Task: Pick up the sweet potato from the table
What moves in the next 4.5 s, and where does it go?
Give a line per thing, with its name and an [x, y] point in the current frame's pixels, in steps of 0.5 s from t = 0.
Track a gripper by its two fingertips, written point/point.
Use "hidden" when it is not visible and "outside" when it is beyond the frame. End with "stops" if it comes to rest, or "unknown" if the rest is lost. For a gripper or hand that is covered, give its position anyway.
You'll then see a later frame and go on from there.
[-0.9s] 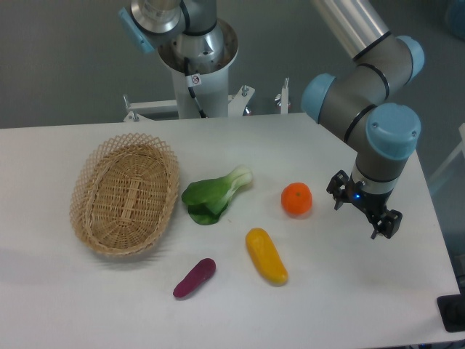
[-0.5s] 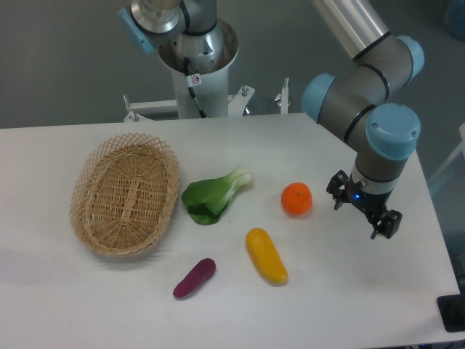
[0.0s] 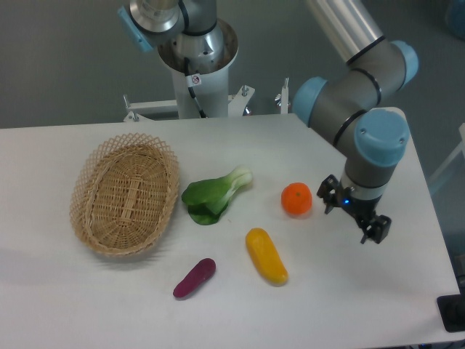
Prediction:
purple sweet potato: [195, 278] [195, 278] [195, 278] [195, 278] [195, 278] [195, 279] [196, 279] [216, 275] [247, 269] [277, 262]
gripper: [365, 238]/[332, 211] [327, 256]/[292, 231] [286, 276]/[250, 254] [250, 286]/[217, 261] [230, 288]/[199, 263] [219, 289]/[188, 265] [205, 286]/[185, 271] [200, 283]/[191, 277] [213, 282]/[204, 276] [279, 268]/[268, 261]

